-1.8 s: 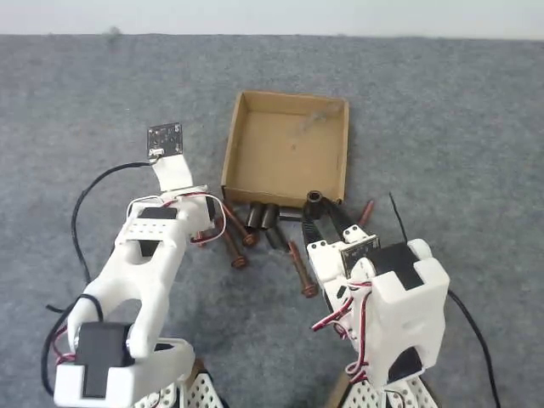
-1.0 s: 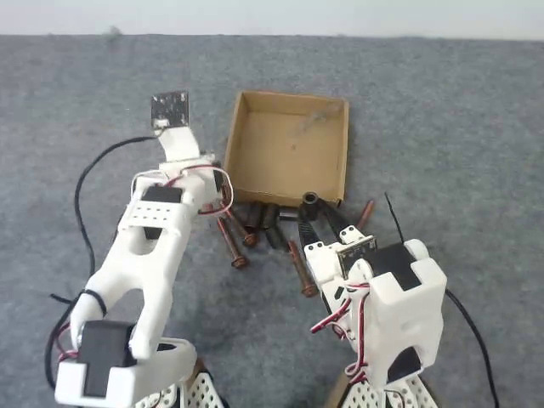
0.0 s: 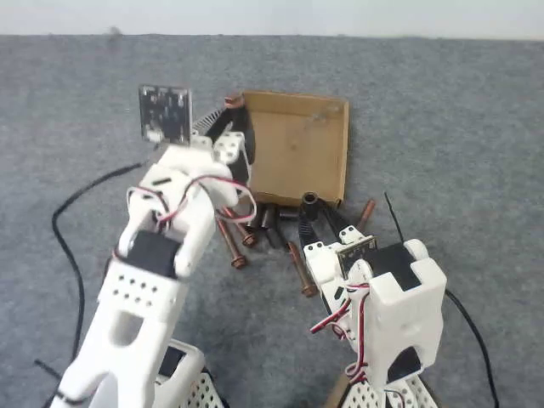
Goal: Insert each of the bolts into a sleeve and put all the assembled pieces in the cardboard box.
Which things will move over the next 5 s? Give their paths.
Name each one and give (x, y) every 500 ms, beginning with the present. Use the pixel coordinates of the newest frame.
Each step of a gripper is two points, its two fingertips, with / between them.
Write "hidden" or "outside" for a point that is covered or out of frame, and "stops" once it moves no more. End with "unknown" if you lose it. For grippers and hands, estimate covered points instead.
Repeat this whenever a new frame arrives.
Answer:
copper bolt: (235, 115) (269, 145) (279, 149) (289, 154) (299, 159) (300, 162) (301, 165) (301, 170) (300, 176) (299, 186) (303, 196)
left gripper: (225, 109)/(242, 107) (259, 139)/(277, 139) (270, 143)/(288, 143) (281, 147)/(298, 147) (292, 151)/(309, 151) (293, 154)/(310, 154) (294, 156)/(311, 157) (293, 161)/(310, 162) (291, 168)/(309, 169) (291, 178)/(309, 178) (294, 186)/(312, 189)

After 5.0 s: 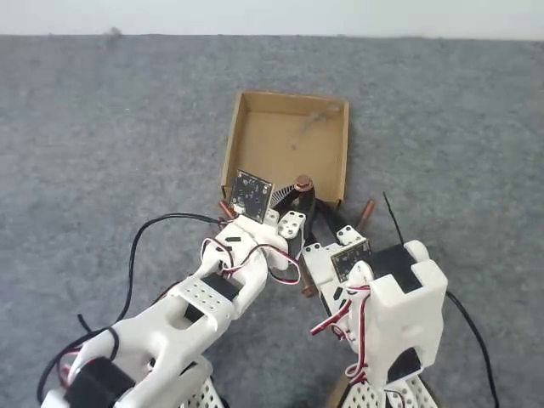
copper bolt: (303, 196) (303, 196) (309, 208) (309, 209) (309, 209) (309, 209) (317, 192) (327, 170) (328, 144) (324, 127) hidden
black sleeve: (309, 206) (309, 206) (309, 206) (309, 206) (309, 206) (309, 206) (317, 189) (327, 169) (327, 143) (323, 125) hidden
left gripper: (294, 186)/(312, 189) (294, 186)/(312, 189) (300, 185)/(324, 193) (296, 176)/(321, 182) (260, 162)/(286, 164) (194, 179)/(220, 175) (173, 199)/(192, 196) (164, 219)/(175, 217) (160, 227)/(168, 226) stops
right gripper: (300, 207)/(317, 201) (300, 207)/(317, 201) (302, 207)/(320, 201) (302, 207)/(320, 201) (302, 207)/(320, 201) (302, 207)/(320, 201) (309, 189)/(328, 184) (318, 168)/(338, 163) (317, 140)/(338, 136) (313, 123)/(332, 118) (312, 128)/(330, 123)

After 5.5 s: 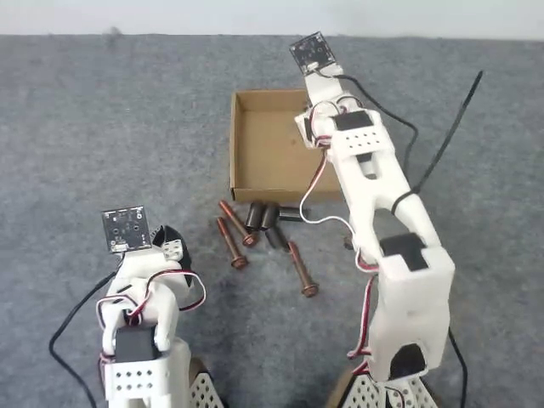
right gripper: (310, 133)/(328, 127) (311, 139)/(331, 133) (310, 136)/(337, 129) (325, 140)/(350, 136) (333, 173)/(356, 171) (316, 211)/(336, 203) (302, 251)/(314, 232) (299, 259)/(306, 237) (294, 246)/(300, 223) (289, 232)/(294, 210) (290, 225)/(294, 203)

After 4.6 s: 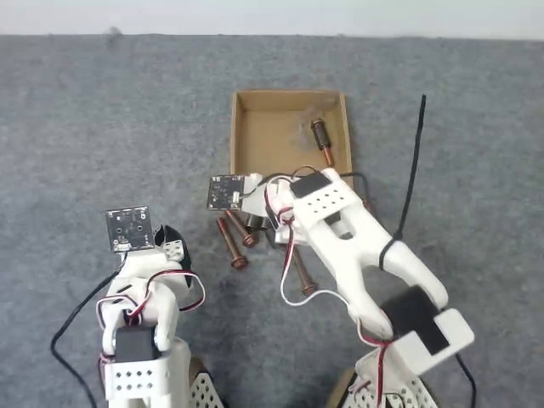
left gripper: (160, 227)/(168, 226) (160, 227)/(168, 226) (160, 227)/(168, 226) (160, 227)/(168, 226) (160, 227)/(168, 226) (160, 227)/(168, 226) (160, 227)/(168, 226) (160, 227)/(168, 226) (160, 227)/(168, 226) (156, 224)/(165, 223) (154, 214)/(163, 214)
right gripper: (287, 230)/(292, 208) (291, 224)/(295, 201) (291, 225)/(295, 203) (289, 221)/(292, 201) (291, 212)/(294, 197) (310, 195)/(319, 183) (361, 211)/(375, 205) (406, 231)/(423, 230) (426, 267)/(442, 269) (430, 273)/(446, 276) (432, 277)/(448, 280)

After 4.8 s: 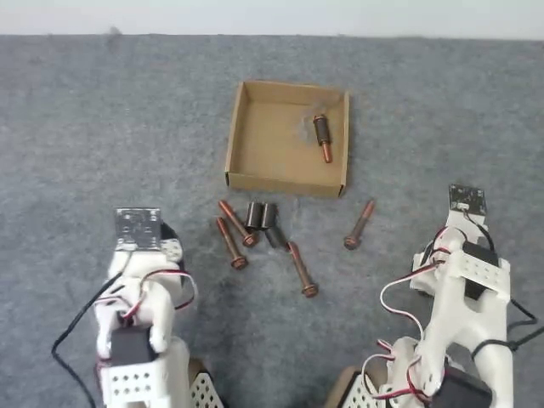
left gripper: (154, 223)/(162, 222) (155, 201)/(164, 201) (156, 180)/(166, 180) (241, 224)/(247, 233) (266, 239)/(274, 258) (274, 256)/(287, 276) (284, 268)/(298, 288) (292, 268)/(305, 288) (296, 261)/(309, 282) (298, 257)/(312, 278) (298, 263)/(311, 283)

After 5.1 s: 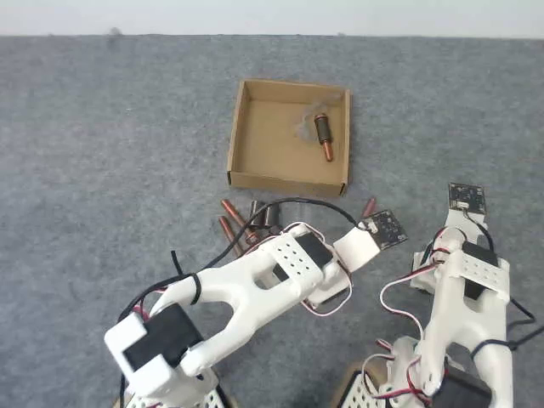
copper bolt: hidden hidden hidden hidden hidden hidden hidden hidden hidden (270, 235) (228, 238)
left gripper: (298, 264)/(310, 284) (301, 268)/(310, 281) (312, 256)/(320, 267) (306, 246)/(314, 257) (306, 240)/(311, 252) (312, 238)/(316, 250) (318, 238)/(321, 251) (319, 240)/(324, 252) (304, 233)/(313, 243) (265, 223)/(279, 227) (221, 224)/(235, 225)
right gripper: (432, 276)/(448, 280) (432, 276)/(448, 280) (432, 276)/(448, 280) (432, 276)/(448, 280) (432, 276)/(448, 280) (432, 276)/(448, 280) (432, 276)/(448, 280) (432, 276)/(448, 280) (432, 276)/(448, 280) (427, 272)/(444, 275) (416, 262)/(433, 263)

